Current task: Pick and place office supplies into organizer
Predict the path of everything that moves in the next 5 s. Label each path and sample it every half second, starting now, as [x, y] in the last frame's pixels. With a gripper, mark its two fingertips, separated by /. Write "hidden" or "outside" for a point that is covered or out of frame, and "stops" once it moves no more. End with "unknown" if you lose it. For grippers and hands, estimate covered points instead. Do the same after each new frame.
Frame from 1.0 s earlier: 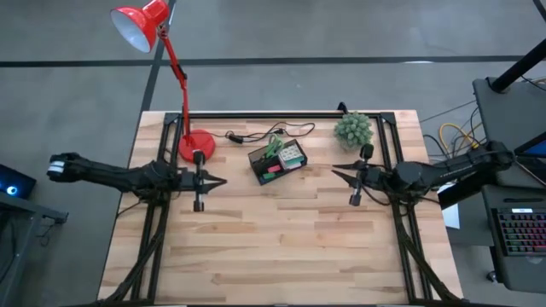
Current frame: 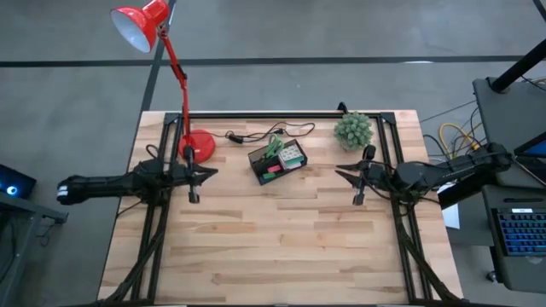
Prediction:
robot's right gripper: [335, 170]/[336, 167] [336, 175]/[336, 173] [340, 166]/[340, 166] [347, 169]/[347, 169] stops

